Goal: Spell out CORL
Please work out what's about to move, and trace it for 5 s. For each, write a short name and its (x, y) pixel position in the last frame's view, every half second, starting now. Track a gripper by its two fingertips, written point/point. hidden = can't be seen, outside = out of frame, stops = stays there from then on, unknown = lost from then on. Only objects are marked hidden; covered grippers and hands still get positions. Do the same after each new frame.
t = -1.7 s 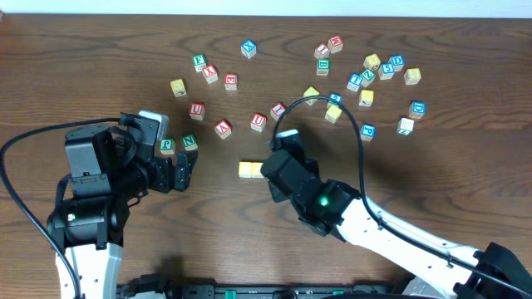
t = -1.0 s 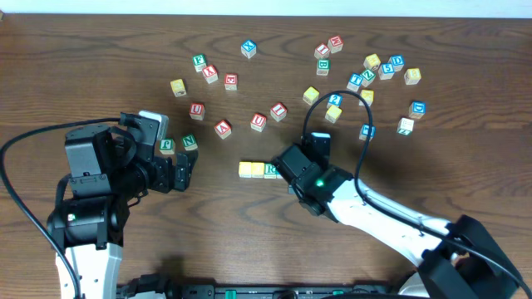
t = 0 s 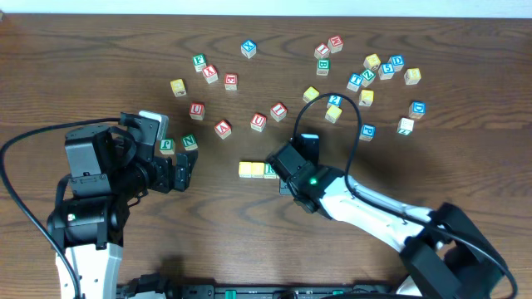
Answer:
robot's right gripper: (299, 173)/(299, 173) (297, 175)/(297, 175) (293, 174)/(293, 174) (292, 174)/(292, 174) (291, 174)/(291, 174) (306, 178)/(306, 178) (329, 154)/(329, 154) (339, 139)/(387, 145) stops

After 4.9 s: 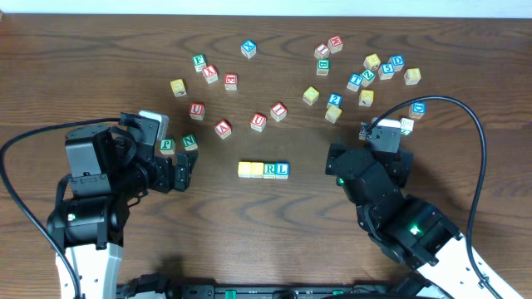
robot's left gripper: (153, 140)/(195, 153) (160, 147)/(203, 166) (152, 161)/(202, 184) (153, 155)/(204, 175) (170, 164)/(211, 183) stops
robot's right gripper: (338, 139)/(387, 145) (338, 139)/(387, 145) (338, 139)/(387, 145) (338, 140)/(387, 145) (338, 140)/(387, 145) (338, 139)/(387, 145) (338, 139)/(387, 145) (338, 140)/(387, 145) (349, 131)/(396, 141) (372, 157)/(412, 161) (372, 171)/(415, 168)

